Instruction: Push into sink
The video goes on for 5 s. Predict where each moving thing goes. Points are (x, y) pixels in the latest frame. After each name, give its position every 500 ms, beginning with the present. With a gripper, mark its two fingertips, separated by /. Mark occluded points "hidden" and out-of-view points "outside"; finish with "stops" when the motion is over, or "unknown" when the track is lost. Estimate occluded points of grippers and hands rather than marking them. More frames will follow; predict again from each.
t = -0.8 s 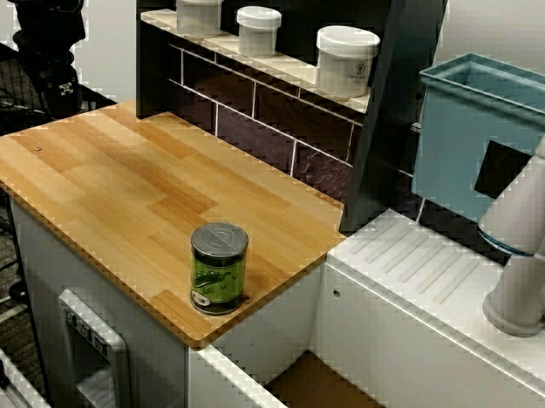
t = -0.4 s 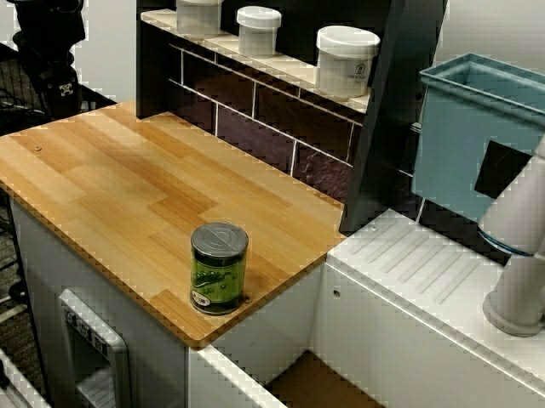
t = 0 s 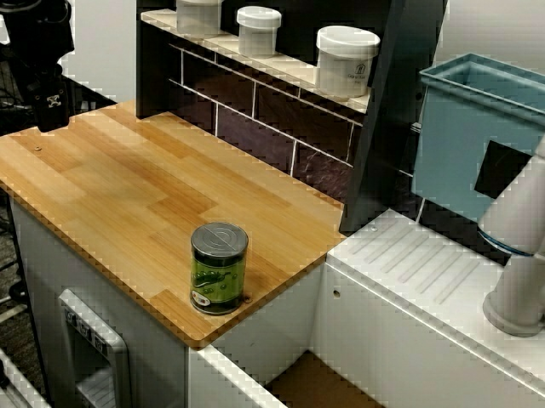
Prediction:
green labeled tin can: (218, 269) (218, 269) (218, 269) (218, 269) (218, 269) (218, 269) (218, 269) (218, 269) (237, 289) (285, 341) (333, 394)
black robot gripper: (54, 129)/(48, 124) (62, 147)/(55, 141) (70, 164)/(63, 159) (84, 182)/(78, 177) (103, 201)/(96, 196) (121, 224)/(115, 218) (146, 241)/(139, 235) (163, 254)/(155, 247) (186, 269)/(179, 263) (221, 288)/(212, 281) (255, 307)/(245, 300)

